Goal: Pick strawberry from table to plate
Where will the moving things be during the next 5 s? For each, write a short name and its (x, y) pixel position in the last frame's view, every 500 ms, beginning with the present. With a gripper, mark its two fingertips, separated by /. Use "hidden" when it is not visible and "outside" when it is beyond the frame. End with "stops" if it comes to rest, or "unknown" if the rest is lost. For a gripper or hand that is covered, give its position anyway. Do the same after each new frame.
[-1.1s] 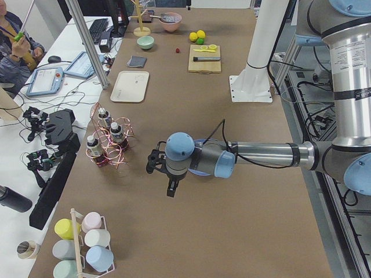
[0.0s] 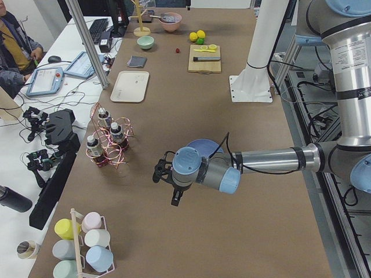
blue plate: (204, 157) (204, 157) (204, 157) (204, 155) (205, 152) (206, 148) (199, 126) (191, 102) (187, 87) (189, 86) (191, 86)
left gripper: (173, 206)/(176, 204) (179, 196)/(181, 194) (188, 190)/(190, 188) (194, 186)/(196, 184) (196, 181)/(198, 178) (199, 176)/(200, 173) (193, 150)/(194, 146) (187, 121)/(188, 118) (184, 103)/(185, 100) (186, 102)/(187, 99) (189, 101)/(189, 99)
right gripper: (189, 10)/(189, 9) (189, 12)/(189, 11) (188, 13)/(188, 12) (187, 13)/(187, 11) (186, 12)/(186, 11) (186, 12)/(186, 11) (181, 19)/(181, 18) (176, 27)/(176, 26) (173, 34)/(173, 33) (175, 41)/(175, 39) (176, 47)/(176, 45)

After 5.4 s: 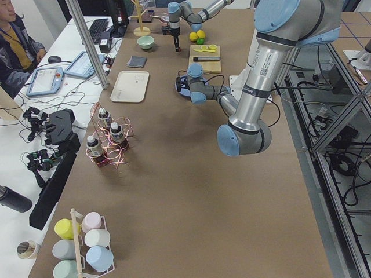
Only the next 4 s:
small red strawberry: (177, 50) (179, 59) (185, 70) (196, 82) stops
left gripper: (190, 101)/(191, 98) (186, 110)/(187, 108) (180, 120)/(181, 119) (173, 131)/(174, 130) (168, 139)/(170, 138) (164, 148)/(167, 147) (162, 157)/(164, 156) (162, 167)/(164, 166) (162, 177)/(165, 176)
right gripper: (177, 52)/(177, 50) (178, 61)/(179, 59) (183, 72)/(184, 70) (193, 81)/(194, 79) (189, 66)/(189, 64) (185, 51)/(185, 49) (182, 38)/(182, 36) (181, 28)/(181, 26) (181, 18)/(181, 17)

